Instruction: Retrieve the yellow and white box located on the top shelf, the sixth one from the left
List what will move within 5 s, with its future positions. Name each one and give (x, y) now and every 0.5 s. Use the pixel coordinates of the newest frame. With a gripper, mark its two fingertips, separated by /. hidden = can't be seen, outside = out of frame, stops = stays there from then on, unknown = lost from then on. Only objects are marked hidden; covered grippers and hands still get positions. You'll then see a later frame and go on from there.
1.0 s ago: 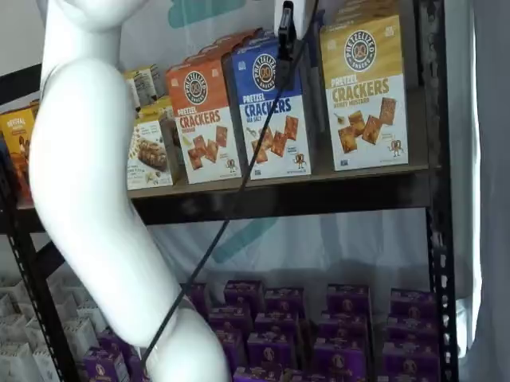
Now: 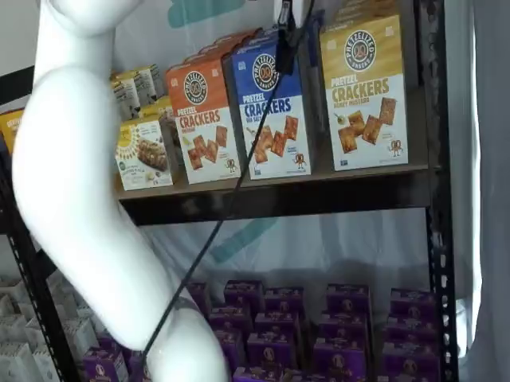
gripper: (286, 70)/(297, 38) (313, 46)/(321, 5) (327, 47)/(333, 13) (331, 53)/(335, 20) (337, 58)/(340, 28) (339, 58)/(342, 35) (339, 59)/(342, 38) (342, 55)/(345, 36) (345, 53)/(347, 35) (343, 54)/(345, 38) (342, 55)/(344, 40)

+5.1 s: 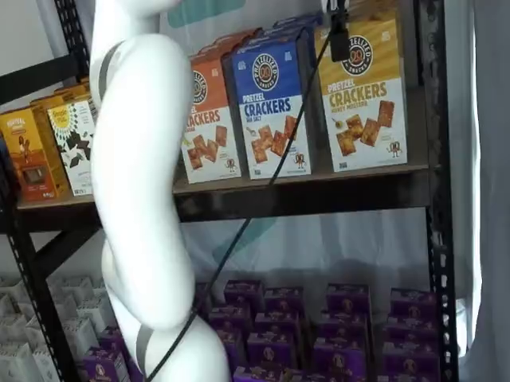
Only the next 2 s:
yellow and white pretzel cracker box: (363, 97) (353, 88) (332, 92) (301, 108) (281, 119)
gripper: (341, 55)/(343, 40) (332, 43)/(334, 29) (311, 41)/(315, 28) (276, 59)/(283, 47) (248, 77)/(257, 64)

